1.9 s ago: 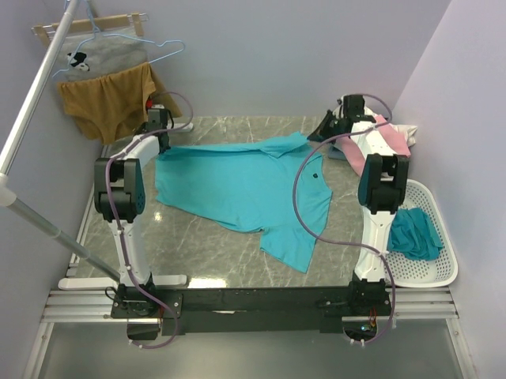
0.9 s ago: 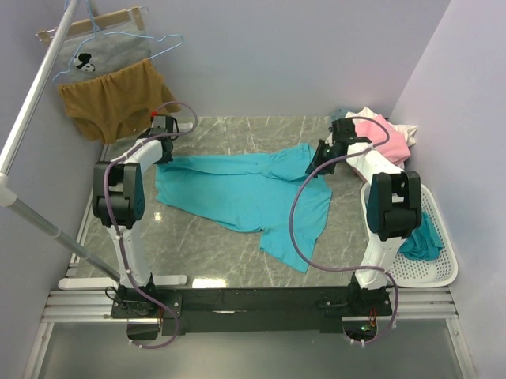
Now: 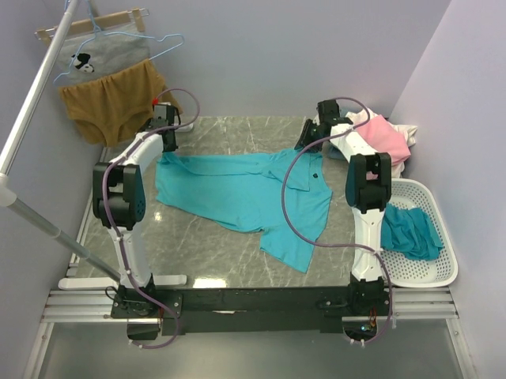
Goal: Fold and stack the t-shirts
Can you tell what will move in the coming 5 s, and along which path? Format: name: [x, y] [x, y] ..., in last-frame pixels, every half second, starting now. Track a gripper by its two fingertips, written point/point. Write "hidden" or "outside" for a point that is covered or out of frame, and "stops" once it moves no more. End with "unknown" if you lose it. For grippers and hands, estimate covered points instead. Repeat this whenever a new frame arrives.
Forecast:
robot's left gripper: [163, 149]/[167, 148] [161, 133]/[161, 133] [146, 142]/[152, 141] [142, 139]/[151, 138] [176, 158]/[178, 158] [168, 157]/[175, 156] [158, 159]/[181, 154] [162, 209]/[182, 195] [166, 214]/[180, 198] [172, 203]/[181, 193] [177, 183]/[182, 178]
robot's right gripper: [295, 147]/[301, 150] [293, 146]/[300, 149] [294, 148]/[300, 151] [295, 147]/[302, 151] [299, 146]/[306, 149] [302, 151]/[307, 153] [310, 145]/[325, 152] [290, 181]/[305, 185] [269, 204]/[285, 204] [266, 213]/[281, 213] [257, 212]/[271, 213]

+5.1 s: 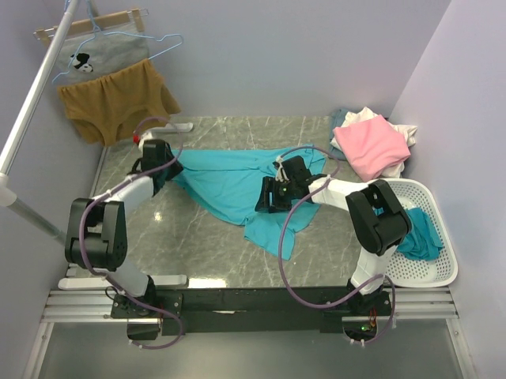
robot's left gripper: [176, 169]/[182, 165] [190, 164]/[201, 160] [172, 188]/[187, 177] [173, 201]/[179, 194] [174, 201]/[180, 194] [178, 188]/[178, 188] [186, 160]/[186, 160] [190, 158]/[207, 152] [169, 166]/[187, 156] [165, 180]/[179, 169] [178, 169]/[178, 168]
robot's right gripper: [256, 210]/[269, 212] [254, 209]/[267, 210] [253, 208]/[266, 209] [253, 208]/[266, 209] [253, 209]/[266, 210] [253, 209]/[266, 210] [249, 208]/[261, 209] stops

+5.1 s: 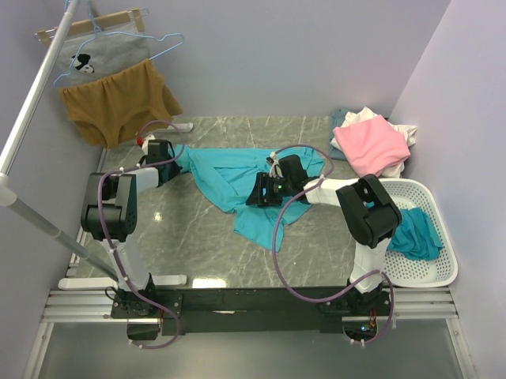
turquoise t-shirt: [255, 184] [256, 201] [255, 210] [253, 212] [255, 212] [255, 212] [253, 212] [245, 208] [239, 205] stops
robot's left gripper: [177, 169]/[177, 169] [169, 180]/[169, 180] [174, 225]/[174, 225] [156, 215]/[176, 196] [168, 188]/[187, 172] [167, 181]/[187, 167] [168, 178]/[187, 165] [160, 171]/[179, 159] [158, 168]/[177, 155] [151, 172]/[172, 159] [151, 212]/[171, 195]
robot's right gripper: [248, 207]/[260, 208] [260, 223]/[274, 224] [289, 237]/[308, 243] [303, 202]/[322, 212] [301, 191]/[319, 199] [299, 187]/[316, 194] [292, 178]/[309, 185] [299, 171]/[316, 177] [296, 150]/[313, 155] [297, 151]/[314, 156] [303, 202]/[321, 210]

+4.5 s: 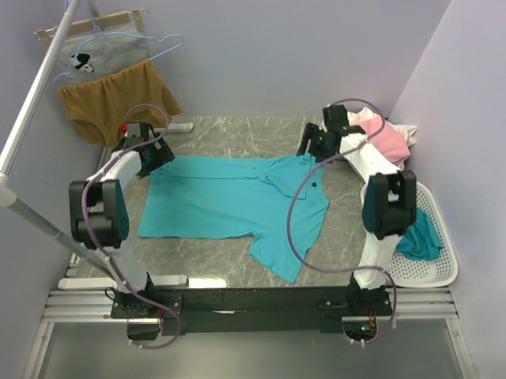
robot's left gripper: [151, 172]/[171, 159] [151, 215]/[171, 198] [149, 234]/[164, 211] [148, 246]/[162, 223] [150, 241]/[156, 231] [155, 236]/[155, 236] [151, 246]/[160, 228] [147, 243]/[154, 226] [148, 233]/[148, 233] [147, 230]/[147, 230] [147, 218]/[147, 218]
robot's right gripper: [297, 154]/[315, 159] [301, 206]/[319, 215] [291, 253]/[310, 261] [287, 258]/[306, 267] [277, 268]/[293, 273] [293, 269]/[293, 269] [291, 261]/[292, 261] [285, 264]/[292, 266] [286, 270]/[291, 271] [289, 257]/[289, 257] [300, 230]/[300, 230]

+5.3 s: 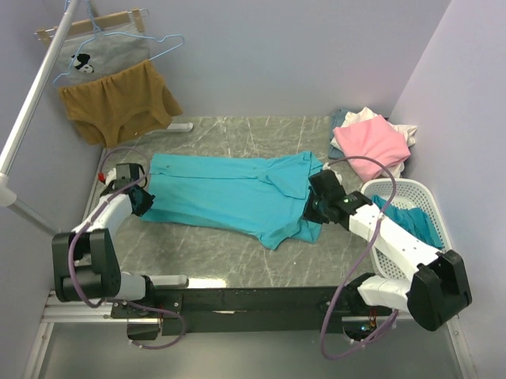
robot's left gripper: [149, 207]/[149, 207] [154, 196]/[154, 196] [153, 189]/[153, 189] [150, 194]/[161, 182] [143, 185]/[161, 166] [149, 189]/[167, 171] [150, 189]/[168, 172] [150, 190]/[169, 173] [153, 192]/[171, 176] [155, 192]/[173, 176] [179, 168]/[198, 155]
robot's right gripper: [303, 217]/[303, 217] [301, 196]/[301, 196] [302, 182]/[302, 182] [297, 167]/[305, 170] [285, 185]/[296, 188] [264, 200]/[275, 204] [265, 203]/[275, 206] [272, 203]/[272, 203] [257, 176]/[262, 177] [277, 174]/[292, 177] [290, 179]/[305, 183]

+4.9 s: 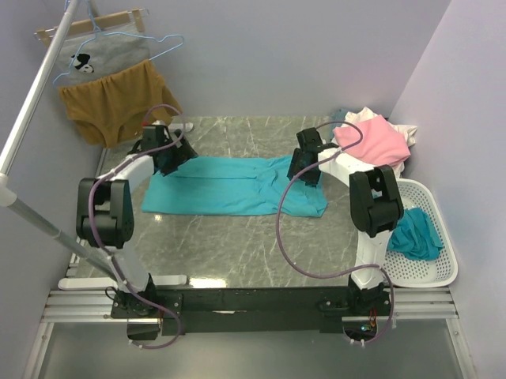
turquoise t-shirt: [236, 186] [237, 186] [248, 193] [251, 205] [251, 215] [251, 216] [251, 209] [246, 199] [249, 198] stops
robot's left gripper: [178, 167]/[196, 154] [185, 171]/[204, 160] [204, 208]/[222, 197] [226, 257]/[248, 250] [260, 157]/[282, 156] [273, 176]/[290, 177] [269, 162]/[283, 160] [248, 144]/[259, 138] [236, 130]/[246, 121] [222, 141]/[238, 133] [224, 180]/[243, 175]
robot's right gripper: [290, 179]/[305, 183] [285, 174]/[300, 179] [281, 166]/[296, 168] [265, 157]/[281, 158] [304, 122]/[324, 126] [288, 197]/[306, 198] [241, 240]/[257, 235] [232, 251]/[250, 248] [247, 243]/[269, 241] [250, 239]/[271, 235] [272, 168]/[294, 171]

